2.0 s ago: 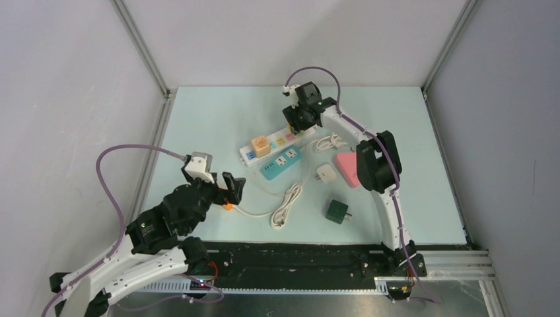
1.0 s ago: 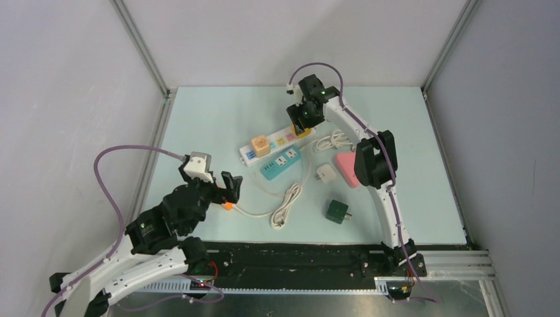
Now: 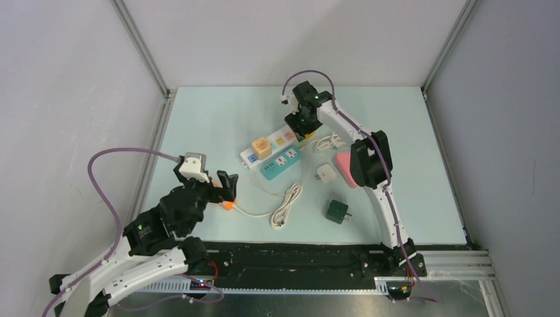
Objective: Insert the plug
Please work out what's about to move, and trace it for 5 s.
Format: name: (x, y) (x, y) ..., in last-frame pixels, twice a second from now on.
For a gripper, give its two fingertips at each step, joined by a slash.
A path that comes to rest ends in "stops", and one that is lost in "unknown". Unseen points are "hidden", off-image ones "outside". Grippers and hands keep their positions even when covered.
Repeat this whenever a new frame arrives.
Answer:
yellow cube plug: (304, 130) (304, 130) (302, 125) (293, 134) (280, 180) (278, 185) (278, 188) (275, 184) (266, 176) (260, 170) (256, 169)
robot's left gripper: (209, 171)/(236, 174) (211, 171)/(239, 175) (213, 172)/(241, 175) (233, 167)/(258, 172) (256, 163)/(274, 176) (268, 178)/(278, 190) (273, 179)/(281, 188) (272, 175)/(279, 183) (261, 164)/(268, 171) (255, 159)/(264, 164) (251, 156)/(259, 160)
robot's right gripper: (300, 140)/(311, 132) (300, 139)/(311, 131) (297, 134)/(309, 127) (291, 146)/(300, 139) (281, 196)/(278, 184) (280, 200)/(275, 188) (281, 204)/(275, 192) (279, 198)/(274, 187) (266, 187)/(263, 178) (260, 177)/(259, 169) (257, 173)/(255, 167)

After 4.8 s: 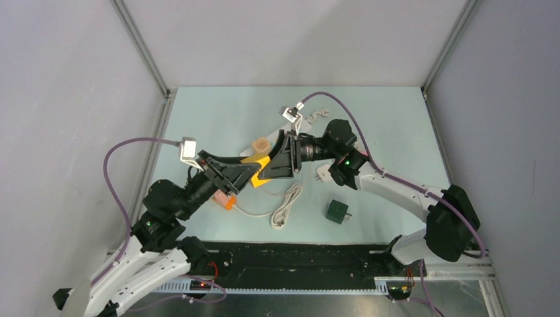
yellow cube plug: (257, 170) (254, 166) (251, 162) (250, 162) (263, 154) (284, 144) (305, 133) (309, 131) (312, 130) (315, 127) (310, 132)
white power strip: (277, 143) (277, 143) (277, 143) (277, 143) (277, 143) (277, 143) (277, 143) (277, 144) (278, 145) (283, 156) (285, 160)
beige cube plug: (261, 147) (261, 147) (261, 147) (261, 147) (261, 147) (261, 148) (261, 148) (261, 148) (262, 149) (270, 162) (274, 167)
teal power strip: (281, 163) (281, 163) (281, 163) (281, 163) (281, 163) (281, 163) (281, 163) (281, 163) (281, 163) (288, 173) (291, 177)
robot's left gripper: (252, 157)/(260, 161) (248, 153)/(255, 157) (245, 150)/(252, 153) (244, 151)/(250, 153) (236, 151)/(250, 150) (236, 139)/(259, 133) (251, 132)/(273, 138) (269, 107)/(287, 106) (284, 129)/(296, 126) (290, 141)/(298, 140) (284, 145)/(291, 144)
robot's right gripper: (258, 173)/(256, 168) (256, 170)/(253, 165) (251, 170)/(249, 166) (248, 163)/(246, 161) (257, 157)/(259, 156) (294, 133)/(306, 132) (303, 134)/(316, 134) (304, 132)/(317, 132) (307, 130)/(320, 131) (315, 130)/(329, 129) (303, 132)/(316, 125)

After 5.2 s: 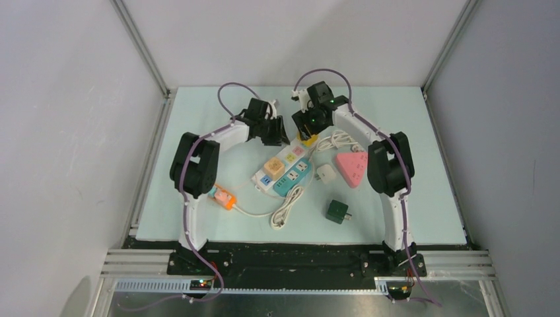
robot's left gripper: (282, 144)/(290, 143) (283, 148)/(289, 147) (281, 147)/(287, 146) (281, 147)/(287, 146) (281, 147)/(287, 146) (281, 147)/(287, 146) (281, 147)/(287, 146) (281, 148)/(286, 147) (273, 136)/(277, 135) (258, 135)/(262, 134) (255, 133)/(259, 132)

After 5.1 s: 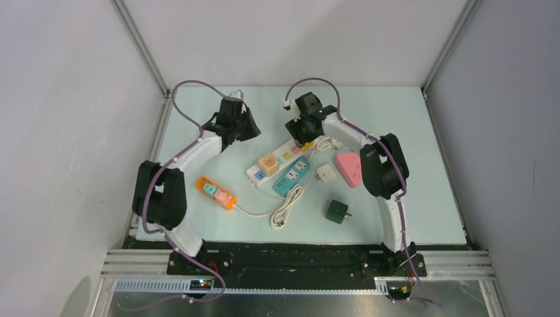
small white adapter: (326, 173) (326, 173) (326, 173) (326, 173) (326, 173) (326, 173) (326, 173) (325, 173) (328, 157) (332, 157) (336, 173)
robot's left gripper: (254, 133)/(258, 132) (249, 130)/(257, 128) (230, 121)/(252, 115) (223, 149)/(243, 141) (227, 169)/(246, 162) (228, 170)/(247, 164) stops
robot's right gripper: (299, 147)/(310, 139) (296, 148)/(311, 138) (289, 134)/(309, 124) (327, 159)/(341, 159) (325, 177)/(344, 175) (325, 175)/(343, 175) (318, 171)/(336, 169) (316, 173)/(331, 170) (321, 160)/(336, 158) (325, 147)/(342, 146) (330, 176)/(346, 176)

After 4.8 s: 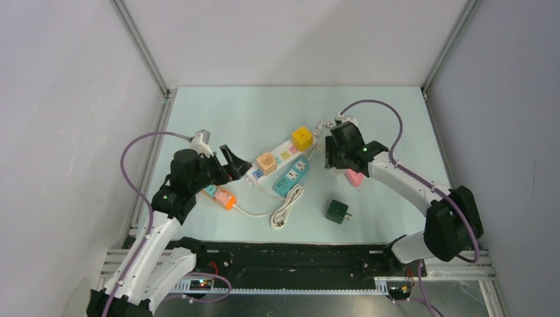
small white adapter: (335, 164) (337, 184) (337, 184) hidden hidden hidden hidden hidden hidden (337, 184) (337, 184)
dark green cube plug: (337, 211) (337, 211) (337, 211) (337, 211) (333, 214) (329, 214) (325, 210) (308, 195) (287, 177) (288, 174) (288, 179)
robot's left gripper: (231, 169)/(250, 164) (231, 169)/(250, 164) (232, 170)/(250, 164) (232, 170)/(250, 165) (232, 170)/(251, 165) (232, 170)/(251, 165) (232, 170)/(251, 166) (240, 173)/(258, 170) (257, 163)/(269, 165) (276, 166)/(281, 185) (288, 175)/(290, 191)
robot's right gripper: (329, 162)/(344, 162) (328, 181)/(344, 181) (318, 178)/(341, 176) (325, 206)/(348, 200) (324, 219)/(345, 212) (322, 219)/(346, 214) (323, 225)/(336, 218) (302, 199)/(315, 192) (284, 188)/(290, 173) (289, 193)/(286, 177) (290, 197)/(286, 181)

